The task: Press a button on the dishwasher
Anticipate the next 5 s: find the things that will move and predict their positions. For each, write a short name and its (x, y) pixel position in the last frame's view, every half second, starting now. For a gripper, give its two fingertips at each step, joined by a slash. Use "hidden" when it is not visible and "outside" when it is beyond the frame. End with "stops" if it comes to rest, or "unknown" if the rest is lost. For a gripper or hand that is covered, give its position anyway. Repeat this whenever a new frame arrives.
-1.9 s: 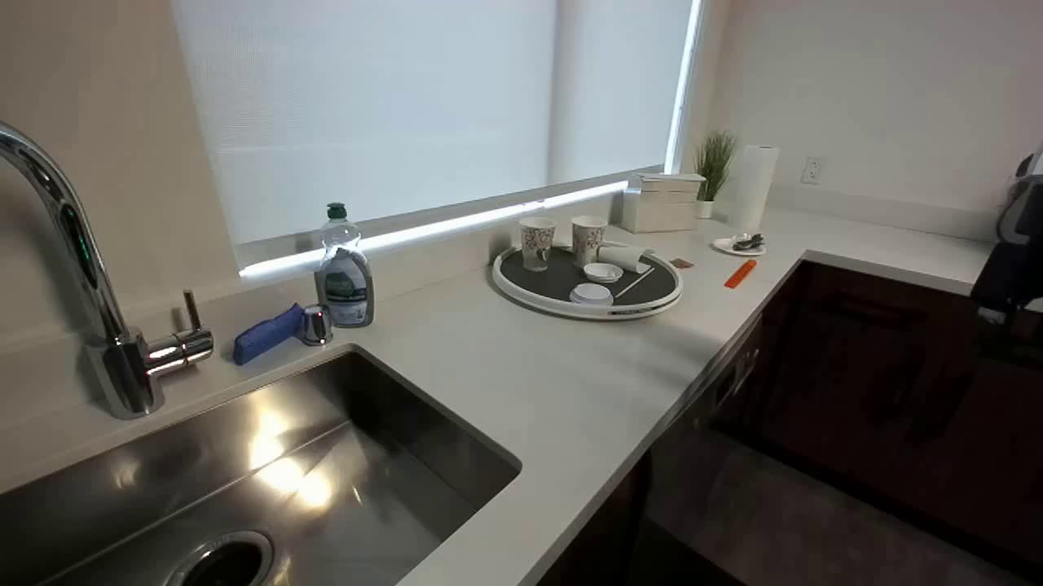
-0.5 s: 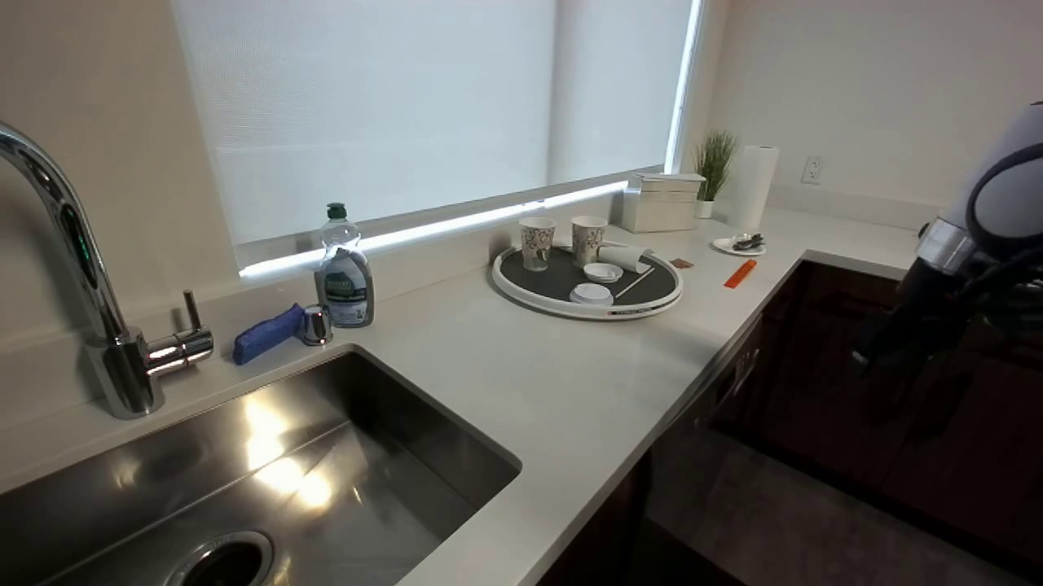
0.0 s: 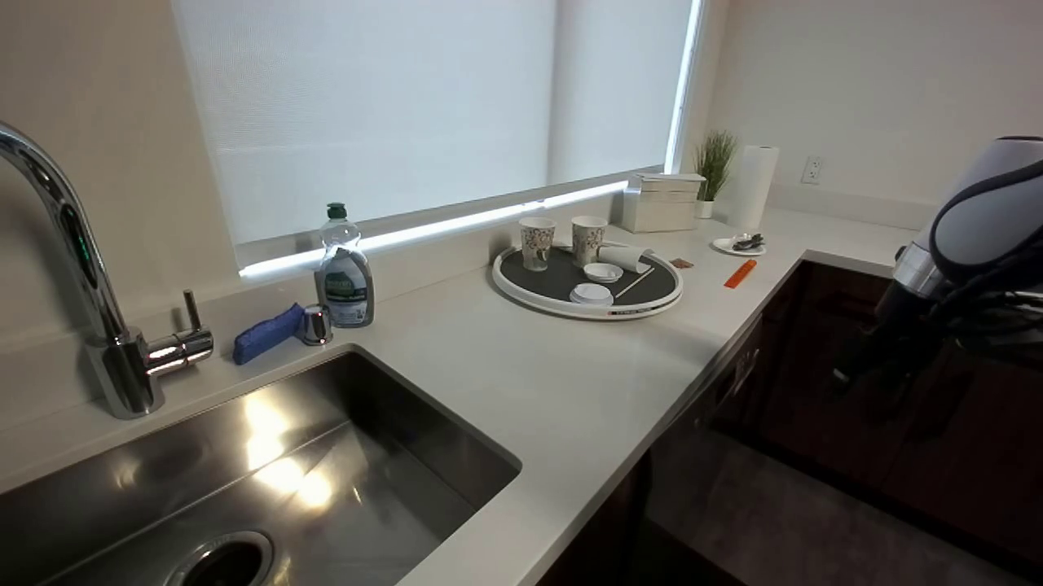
robot gripper: (833, 381)/(838, 376) (821, 378)/(825, 373) (806, 392)/(810, 387) (789, 401)/(794, 396) (781, 403)/(786, 398) (775, 404)/(779, 399) (768, 407)/(773, 402) (760, 420)/(765, 415) (747, 419)/(752, 414) (739, 409)/(743, 404) (730, 399)/(733, 394)

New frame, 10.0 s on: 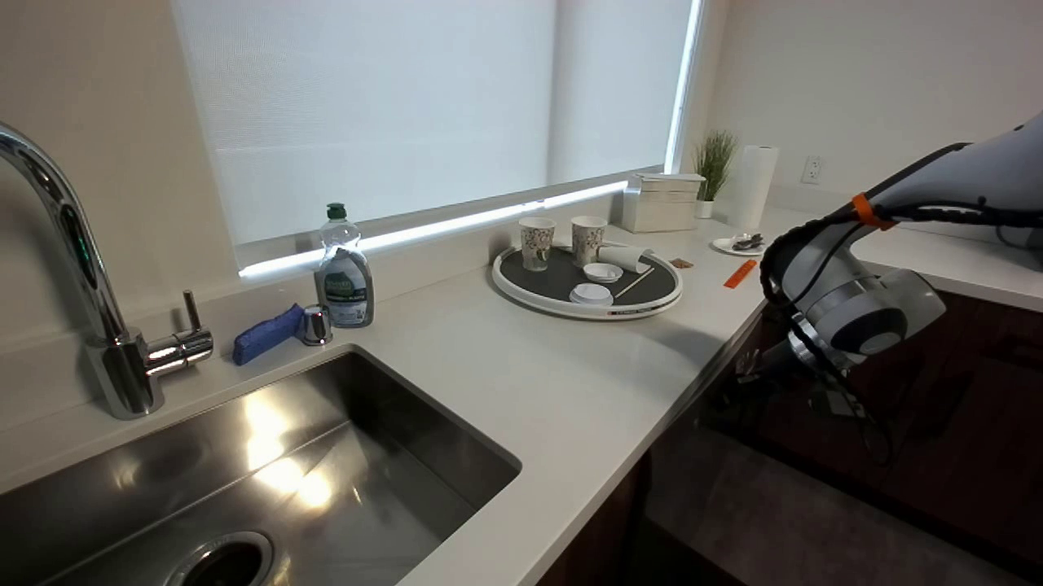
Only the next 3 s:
robot gripper: (722, 400)/(725, 396) (722, 400)/(725, 396) (722, 400)/(725, 396) (725, 402)/(728, 397) (745, 419)/(749, 414) (762, 426)/(765, 421) (774, 432)/(777, 427)

